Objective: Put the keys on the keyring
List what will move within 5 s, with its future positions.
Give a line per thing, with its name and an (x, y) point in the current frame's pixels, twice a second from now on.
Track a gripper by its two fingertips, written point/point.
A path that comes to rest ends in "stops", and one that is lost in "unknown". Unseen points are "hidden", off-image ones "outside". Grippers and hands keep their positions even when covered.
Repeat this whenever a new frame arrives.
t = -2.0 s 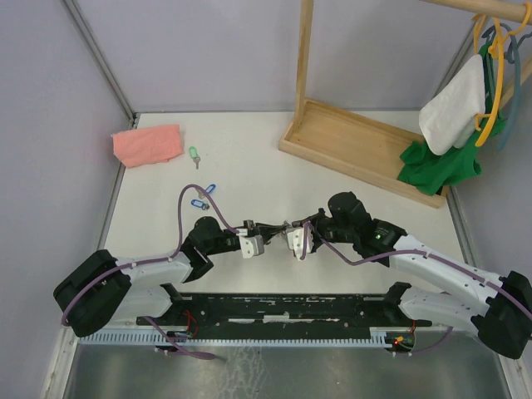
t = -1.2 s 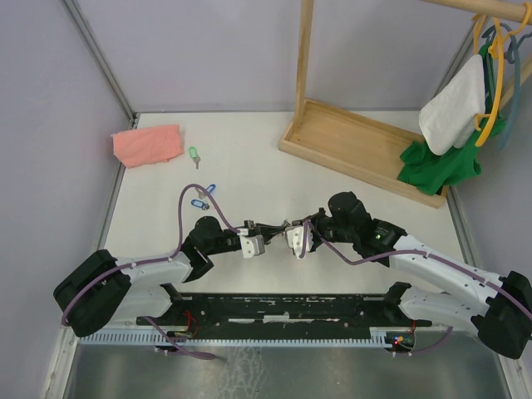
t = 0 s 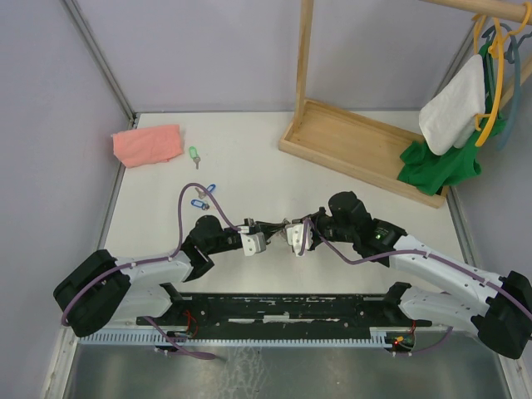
key with yellow tag: (281, 228) (281, 227) (282, 227) (282, 227) (282, 227) (283, 228) (281, 230) (281, 231) (294, 232) stops
robot's left gripper: (286, 225)/(286, 225) (287, 224)/(287, 224) (288, 222)/(288, 222) (288, 223)/(288, 223) (289, 223)/(289, 223) (287, 223)/(287, 223) (281, 220)/(281, 220) (279, 221)/(279, 221) (270, 222)/(270, 222) (246, 230)/(246, 230) (240, 223)/(240, 223)
robot's right gripper: (292, 222)/(292, 222) (293, 221)/(293, 221) (293, 221)/(293, 221) (293, 222)/(293, 222) (290, 222)/(290, 222) (290, 223)/(290, 223) (287, 221)/(287, 221) (288, 219)/(288, 219) (299, 220)/(299, 220) (303, 220)/(303, 220) (303, 221)/(303, 221)

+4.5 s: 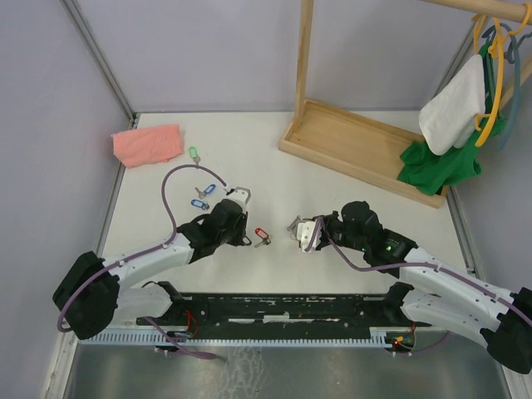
metal keyring holder with red handle: (299, 230) (300, 231) (300, 232) (300, 232) (300, 232) (300, 233) (300, 236) (300, 238) (298, 240) (296, 241) (295, 243)
key with yellow tag: (295, 234) (295, 234) (296, 235) (296, 236) (296, 236) (296, 237) (296, 239) (296, 241) (295, 242) (293, 243) (292, 245)
key with black tag: (244, 241) (240, 239) (237, 238) (235, 237) (236, 236) (236, 236) (241, 232) (250, 223) (261, 223) (273, 232) (279, 235)
robot's left gripper: (244, 232)/(244, 232) (240, 223)/(240, 223) (238, 225)/(241, 225) (236, 227)/(241, 227) (240, 228)/(241, 228) (241, 228)/(241, 228) (241, 225)/(241, 225) (250, 216)/(250, 216) (264, 215)/(264, 215) (278, 230)/(278, 230) (284, 235)/(284, 235)
robot's right gripper: (303, 221)/(303, 221) (304, 221)/(304, 221) (304, 222)/(304, 222) (303, 222)/(303, 222) (303, 223)/(303, 223) (303, 223)/(303, 223) (303, 225)/(303, 225) (303, 226)/(303, 226) (300, 228)/(300, 228) (298, 230)/(298, 230) (296, 232)/(296, 232)

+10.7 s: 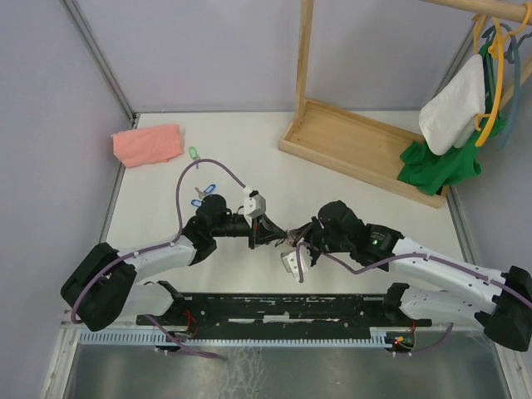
robot's right gripper: (289, 234)/(289, 234) (289, 232)/(289, 232) (289, 230)/(289, 230) (290, 232)/(290, 230) (290, 232)/(290, 232) (292, 228)/(292, 228) (294, 226)/(294, 226) (295, 228)/(295, 223) (292, 228)/(292, 220) (292, 230)/(291, 225) (292, 228)/(292, 228)

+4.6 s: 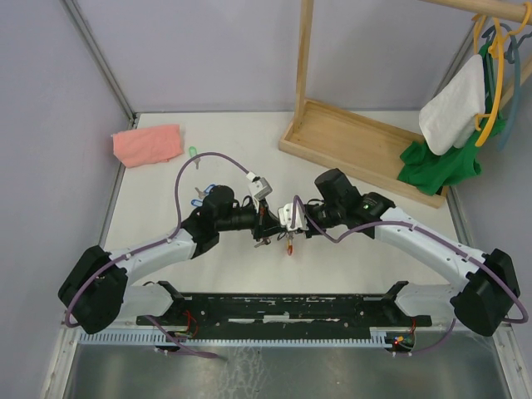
metal keyring holder with red handle: (290, 238) (294, 238) (297, 238) (294, 239) (296, 238) (301, 233) (299, 236) (297, 237) (295, 234) (295, 224) (303, 215)
key with yellow tag: (290, 241) (291, 241) (290, 241) (290, 242) (290, 240) (295, 237) (296, 239) (295, 239) (293, 236) (294, 225) (307, 216)
key with black tag: (283, 235) (284, 235) (286, 235) (288, 235) (287, 234) (285, 234) (286, 235) (286, 235) (285, 229) (287, 218) (309, 208)
robot's left gripper: (288, 228)/(288, 228) (286, 227)/(286, 227) (288, 229)/(288, 229) (287, 228)/(287, 228) (287, 227)/(287, 227) (287, 225)/(287, 225) (288, 225)/(288, 225) (288, 226)/(288, 226) (285, 229)/(285, 229) (283, 229)/(283, 229) (257, 208)/(260, 209)
robot's right gripper: (292, 229)/(292, 229) (293, 228)/(293, 228) (290, 225)/(290, 225) (293, 223)/(293, 222) (296, 229)/(296, 222) (294, 227)/(291, 215) (295, 227)/(292, 220) (294, 225)/(294, 225) (294, 224)/(294, 224) (292, 210)/(292, 210) (317, 200)/(317, 200)

